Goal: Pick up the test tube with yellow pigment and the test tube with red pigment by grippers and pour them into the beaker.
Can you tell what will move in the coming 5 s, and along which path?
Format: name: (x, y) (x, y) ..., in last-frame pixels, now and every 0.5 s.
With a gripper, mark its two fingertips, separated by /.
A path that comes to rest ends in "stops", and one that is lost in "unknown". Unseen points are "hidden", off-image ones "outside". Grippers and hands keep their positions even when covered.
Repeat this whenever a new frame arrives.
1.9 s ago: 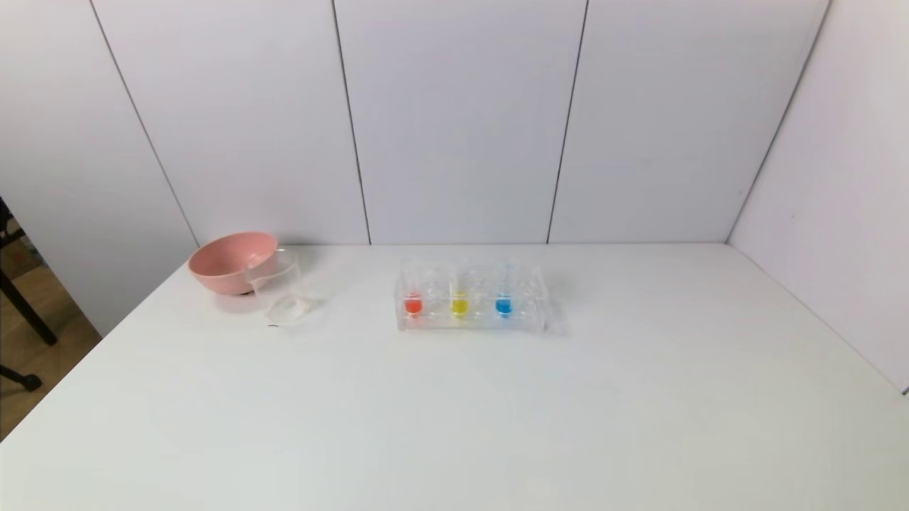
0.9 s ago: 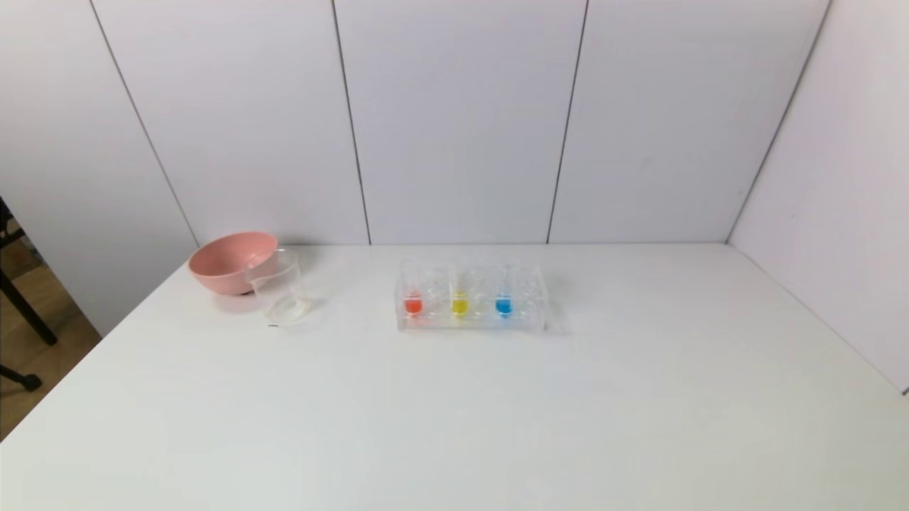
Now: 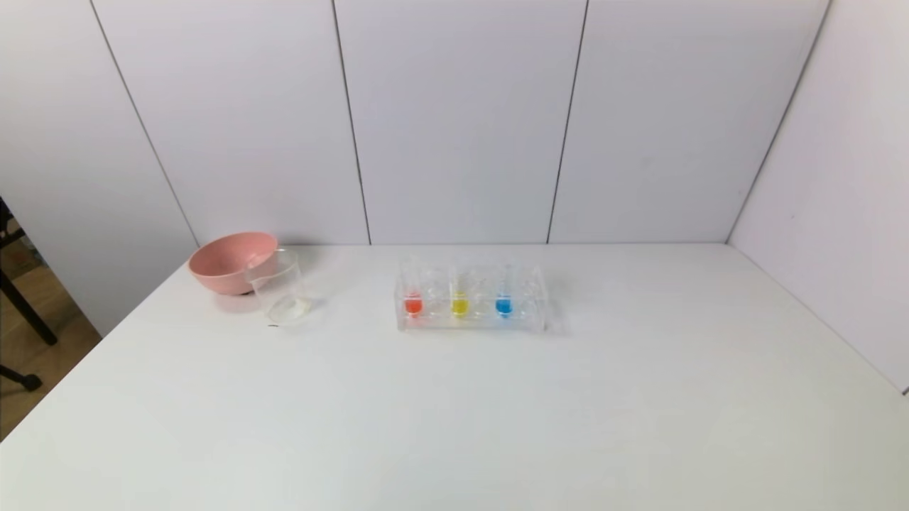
robot's left gripper: outside outside/(6, 271) (118, 170)/(178, 182) (231, 180)/(271, 195) (305, 199)/(341, 217) (342, 220)/(367, 247) (369, 233)/(385, 267) (394, 247)/(407, 283) (408, 250)/(422, 285) (417, 252)/(431, 285) (420, 256)/(434, 287)

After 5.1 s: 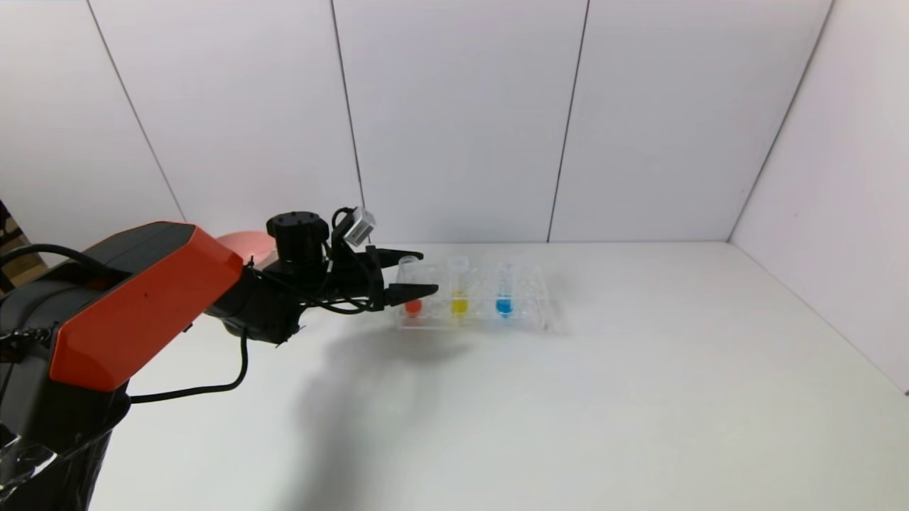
test tube with red pigment: (412, 290) (411, 289) (411, 288) (408, 276) (408, 258) (399, 231) (354, 193) (286, 162) (215, 163) (158, 176) (148, 193)
robot's left gripper: (421, 258)/(433, 286) (426, 269)/(430, 276) (426, 269)/(430, 277) (420, 257)/(424, 264) (421, 238)/(425, 245) (419, 215)/(424, 222) (370, 169)/(379, 174) (296, 134)/(309, 135) (214, 135)/(228, 136) (156, 150)/(171, 149) (143, 169)/(157, 167)

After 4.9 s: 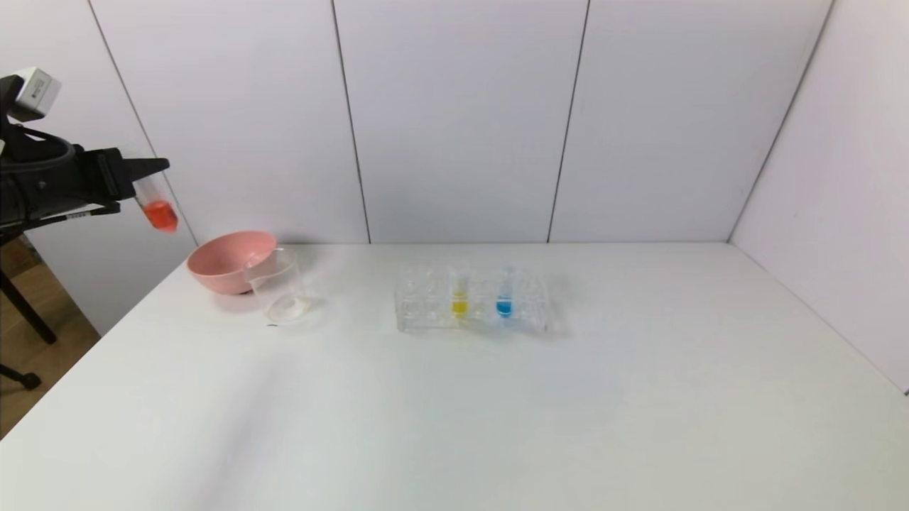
test tube with red pigment: (151, 190) (144, 202) (149, 202) (192, 220) (206, 226) (211, 230) (210, 241) (206, 243) (184, 240) (177, 241) (174, 243)
robot's left gripper: (146, 165)/(160, 164) (138, 178)/(153, 176) (146, 178)/(160, 177) (191, 194)/(205, 195) (205, 203)/(219, 204) (212, 207)/(226, 208) (217, 218)/(230, 221) (215, 222)/(227, 227) (200, 224)/(211, 231) (197, 224)/(205, 234) (196, 229)/(202, 240)

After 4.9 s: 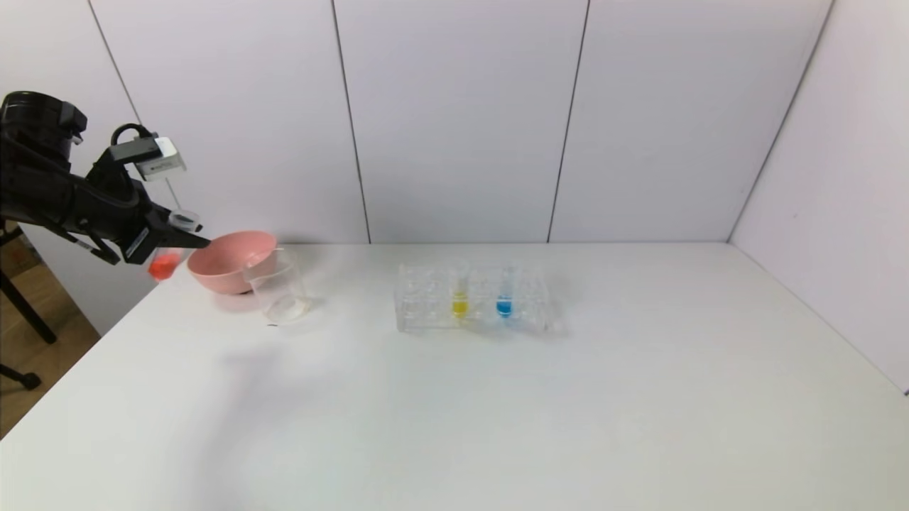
test tube with red pigment: (175, 244) (169, 236) (169, 239) (183, 241) (195, 240) (198, 242) (201, 244) stops
robot's left gripper: (196, 230)/(203, 240) (192, 224)/(196, 237) (193, 228)/(195, 241) (206, 232)/(207, 246) (220, 230)/(221, 244) (227, 233)/(227, 246) (225, 238)/(226, 251) (229, 241)/(230, 254) (232, 243)/(233, 256) stops

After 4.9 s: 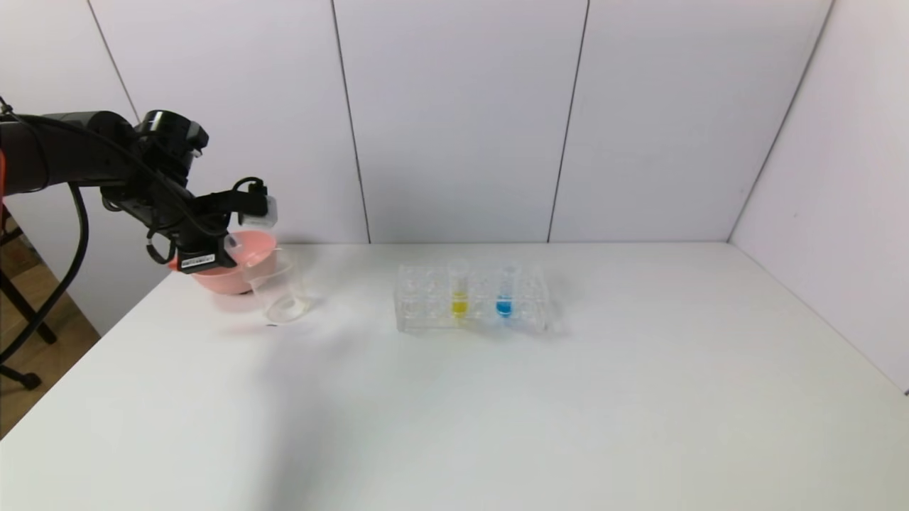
test tube with red pigment: (203, 251) (206, 250) (205, 248) (205, 246) (205, 244) (206, 242) (207, 241) (210, 239) stops

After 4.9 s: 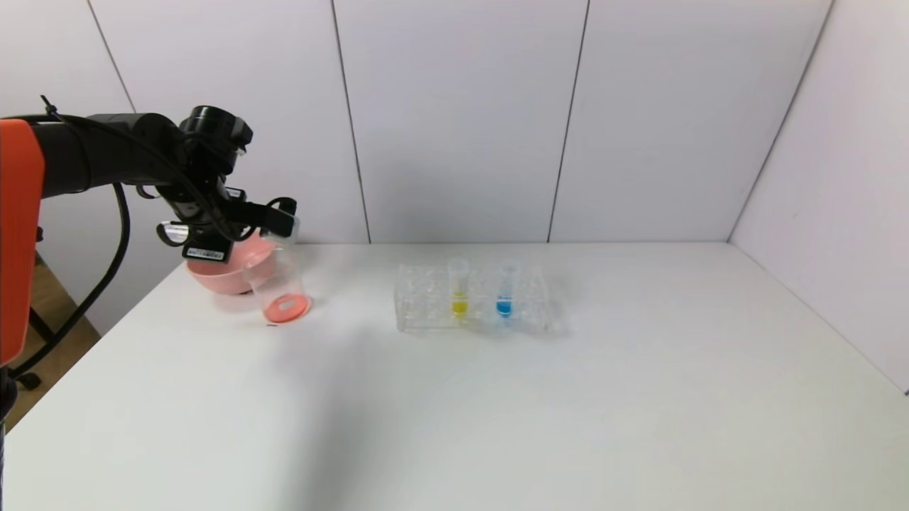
test tube with red pigment: (214, 237) (195, 212) (175, 186) (160, 165) (164, 154) (175, 159) (194, 194) (210, 225) (217, 234) stops
robot's left gripper: (230, 234)/(227, 248) (206, 222)/(203, 236) (176, 185)/(181, 200) (178, 147)/(194, 156) (159, 125)/(178, 127) (171, 143)/(189, 144) (195, 179)/(210, 178) (210, 206)/(225, 206) (216, 216)/(230, 215) stops

